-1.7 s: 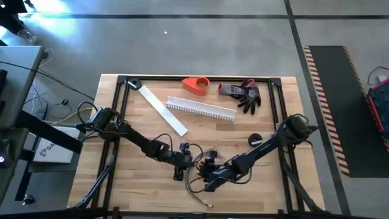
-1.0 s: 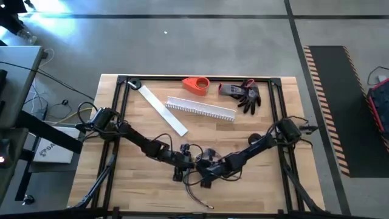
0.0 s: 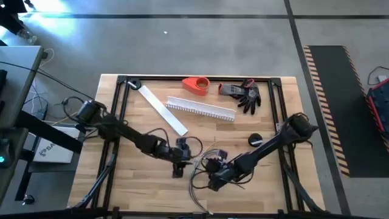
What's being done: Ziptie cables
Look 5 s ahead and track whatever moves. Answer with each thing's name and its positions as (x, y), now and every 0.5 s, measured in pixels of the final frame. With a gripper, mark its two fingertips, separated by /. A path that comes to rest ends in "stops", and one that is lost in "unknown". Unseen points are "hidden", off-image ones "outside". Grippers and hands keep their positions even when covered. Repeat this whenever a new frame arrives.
white slotted cable duct: (201, 109) (201, 109) (201, 109) (200, 108) (189, 125) (180, 136) (174, 140) (168, 144) (173, 138) (181, 137) (190, 139)
left gripper: (196, 156)/(193, 164) (188, 118)/(186, 127) (185, 104)/(184, 113) (186, 107)/(185, 114) (175, 125)/(175, 131) (165, 136)/(166, 142) (158, 139)/(159, 146) (152, 143)/(152, 149) (158, 138)/(159, 144) (169, 136)/(169, 142) (180, 138)/(180, 144)
right gripper: (204, 162)/(203, 166) (208, 154)/(208, 157) (212, 150)/(211, 153) (214, 149)/(213, 153) (222, 140)/(219, 147) (225, 135)/(221, 143) (224, 134)/(219, 142) (223, 133)/(218, 141) (222, 133)/(218, 141) (221, 133)/(217, 142) (218, 134)/(216, 144)

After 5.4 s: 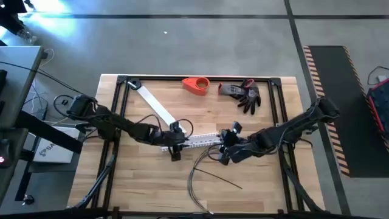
grey cable bundle: (198, 178) (198, 178) (198, 178) (197, 176) (196, 164) (195, 157) (195, 156) (196, 155) (198, 155) (200, 156) (202, 159)
black zip tie: (218, 178) (218, 178) (218, 178) (216, 180) (210, 176) (202, 173) (198, 172) (199, 172) (199, 173) (199, 175) (205, 163)
left gripper: (189, 139)/(189, 146) (184, 142)/(185, 149) (180, 145)/(181, 153) (179, 151)/(181, 158) (180, 151)/(181, 158) (178, 158)/(178, 166) (180, 171)/(178, 178) (190, 181)/(184, 186) (197, 184)/(186, 190) (198, 188)/(190, 196) (208, 179)/(203, 184)
right gripper: (216, 135)/(215, 146) (204, 146)/(204, 155) (192, 156)/(194, 163) (192, 156)/(194, 162) (201, 150)/(201, 153) (203, 148)/(203, 151) (205, 152)/(204, 155) (217, 154)/(216, 157) (225, 157)/(224, 160) (226, 160)/(224, 164) (231, 159)/(227, 166)

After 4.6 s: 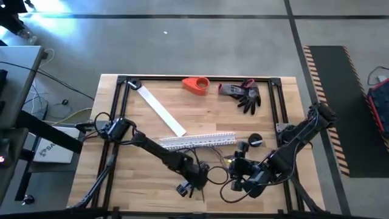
grey cable bundle: (200, 157) (203, 160) (205, 163) (207, 165) (208, 167) (203, 163) (201, 153) (199, 144) stops
black zip tie: (199, 175) (207, 160) (212, 152) (215, 148) (218, 144) (211, 139) (208, 123) (207, 119) (205, 120) (204, 123) (204, 124)
left gripper: (198, 189)/(190, 197) (210, 176)/(207, 181) (214, 170)/(212, 172) (212, 167)/(211, 169) (210, 164)/(210, 167) (207, 160)/(207, 162) (201, 148)/(200, 150) (183, 135)/(183, 137) (171, 131)/(171, 134) (164, 134)/(165, 137) (161, 138)/(161, 140)
right gripper: (226, 160)/(224, 164) (232, 159)/(228, 166) (228, 161)/(223, 170) (219, 165)/(213, 174) (210, 168)/(202, 178) (207, 161)/(203, 168) (211, 151)/(209, 157) (209, 141)/(208, 145) (205, 137)/(205, 141) stops

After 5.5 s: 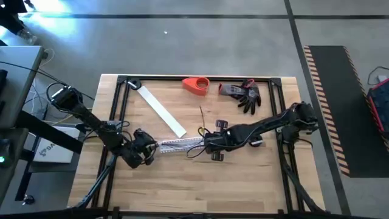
right gripper: (205, 139)/(205, 142) (211, 138)/(211, 141) (213, 136)/(213, 139) (206, 134)/(206, 137) (205, 135)/(205, 138) (209, 137)/(209, 140) (213, 138)/(213, 141) (215, 133)/(216, 138) (216, 129)/(218, 134) (220, 127)/(223, 133) (224, 127)/(229, 131)

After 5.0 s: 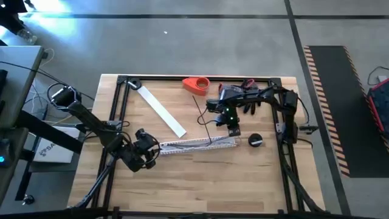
right gripper: (224, 127)/(229, 131) (226, 132)/(231, 135) (229, 135)/(233, 139) (230, 135)/(233, 139) (232, 134)/(233, 139) (233, 134)/(233, 139) (232, 134)/(233, 139) (232, 134)/(233, 139) (233, 133)/(233, 137) (230, 134)/(230, 137) (227, 134)/(227, 137)

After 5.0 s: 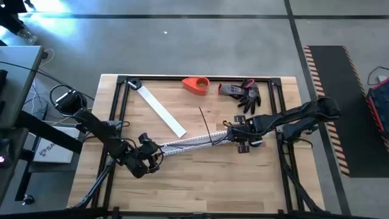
black zip tie: (206, 125) (206, 125) (206, 125) (207, 125) (210, 125) (209, 126) (208, 127) (208, 127) (211, 134) stops
left gripper: (163, 147)/(163, 153) (163, 147)/(163, 153) (163, 147)/(163, 153) (163, 147)/(163, 153) (163, 147)/(163, 153) (163, 148)/(163, 154) (164, 143)/(164, 152) (164, 131)/(163, 140) (167, 120)/(165, 127) (170, 114)/(168, 122) (189, 112)/(188, 120)
right gripper: (227, 134)/(227, 137) (228, 134)/(228, 137) (228, 134)/(228, 137) (229, 134)/(229, 137) (230, 133)/(230, 136) (226, 132)/(226, 136) (223, 128)/(224, 134) (211, 119)/(218, 128) (208, 117)/(213, 126) (204, 118)/(204, 129) (203, 116)/(202, 125)

